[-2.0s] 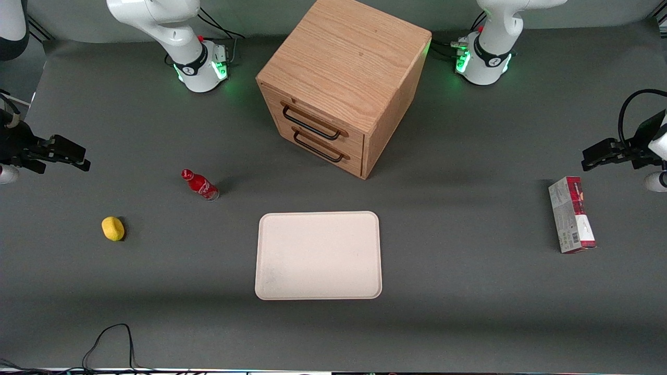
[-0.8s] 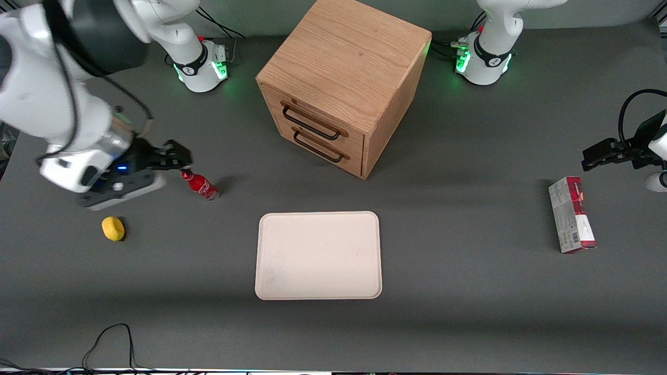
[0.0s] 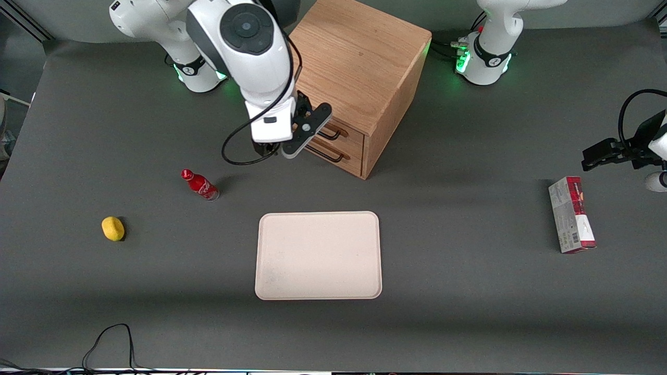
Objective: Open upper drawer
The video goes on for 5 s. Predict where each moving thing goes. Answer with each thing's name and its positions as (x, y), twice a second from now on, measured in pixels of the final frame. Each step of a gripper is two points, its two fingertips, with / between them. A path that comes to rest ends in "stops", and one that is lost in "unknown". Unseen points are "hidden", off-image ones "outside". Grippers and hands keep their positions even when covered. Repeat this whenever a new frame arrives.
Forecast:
wooden upper drawer with black handle: (333, 86) (333, 86) (333, 86) (333, 86) (333, 86) (333, 86) (333, 86) (333, 86) (328, 96) (319, 111) (314, 119)
gripper: (274, 152)/(300, 125) (285, 144)/(306, 115) (285, 138)/(304, 108) (290, 135)/(307, 104) (291, 143)/(307, 114) (293, 150)/(308, 121) (293, 156)/(309, 128) (295, 158)/(310, 131) (287, 171)/(303, 144) (279, 186)/(296, 158) (272, 192)/(290, 164)

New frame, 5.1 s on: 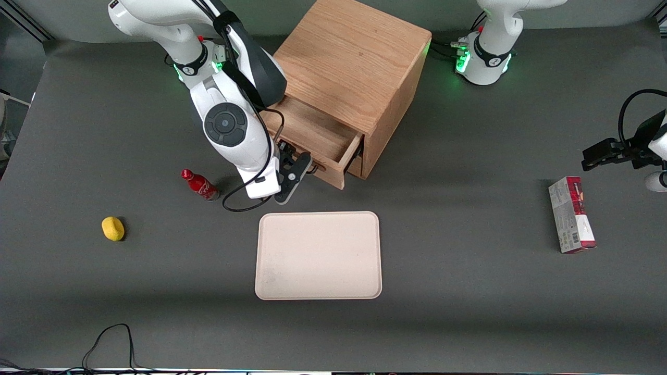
wooden upper drawer with black handle: (314, 120) (308, 129) (302, 139) (295, 149) (293, 153) stops
gripper: (271, 192)/(289, 164) (263, 204)/(282, 176) (249, 216)/(268, 188) (241, 224)/(262, 196) (238, 228)/(260, 201) (234, 230)/(257, 202) (206, 216)/(237, 189) (141, 182)/(184, 166) (72, 183)/(115, 176) (49, 174)/(91, 170) (54, 176)/(95, 174)

